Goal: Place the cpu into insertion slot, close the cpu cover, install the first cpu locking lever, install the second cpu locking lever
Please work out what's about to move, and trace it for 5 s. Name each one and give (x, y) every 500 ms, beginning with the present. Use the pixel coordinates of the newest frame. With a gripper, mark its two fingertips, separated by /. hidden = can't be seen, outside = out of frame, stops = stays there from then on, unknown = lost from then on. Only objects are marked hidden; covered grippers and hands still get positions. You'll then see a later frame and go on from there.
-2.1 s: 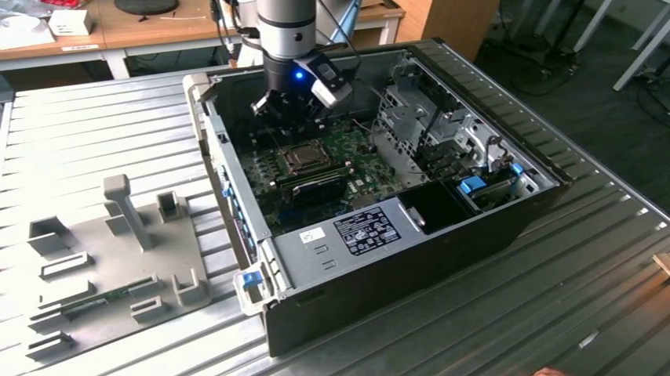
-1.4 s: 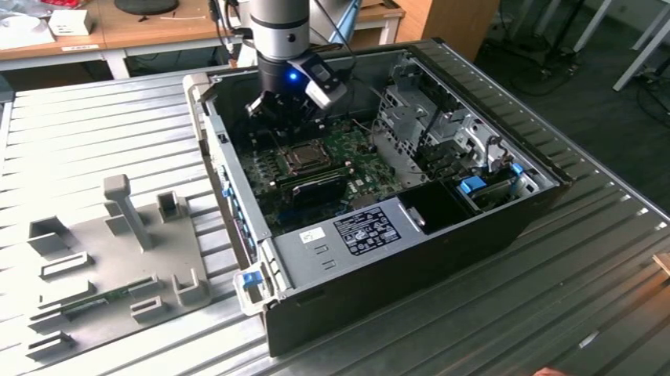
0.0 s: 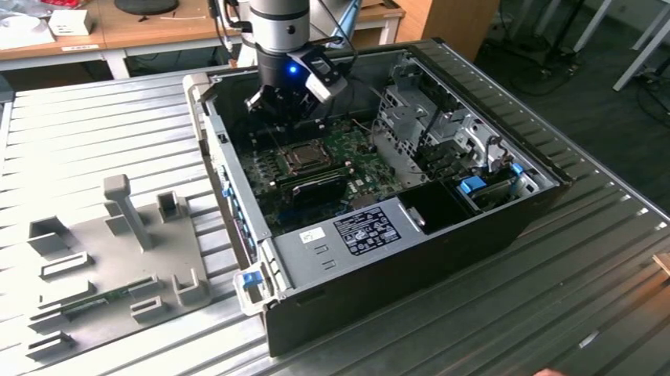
gripper: (290, 138)/(290, 139) (290, 138)/(290, 138) (289, 139)/(289, 139) (284, 140)/(284, 141) (279, 142)/(279, 142) stops

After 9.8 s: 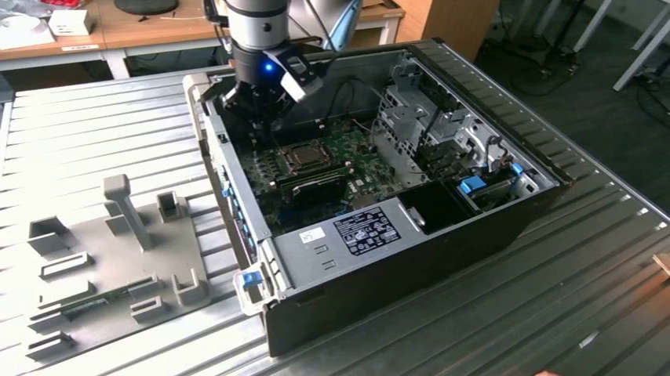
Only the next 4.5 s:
gripper: (267, 136)/(267, 136) (266, 135)/(266, 135) (265, 134)/(265, 134) (265, 133)/(265, 133) (264, 131)/(264, 131) (263, 130)/(263, 130) (263, 129)/(263, 129) (266, 129)/(266, 129) (272, 127)/(272, 127) (278, 126)/(278, 126)

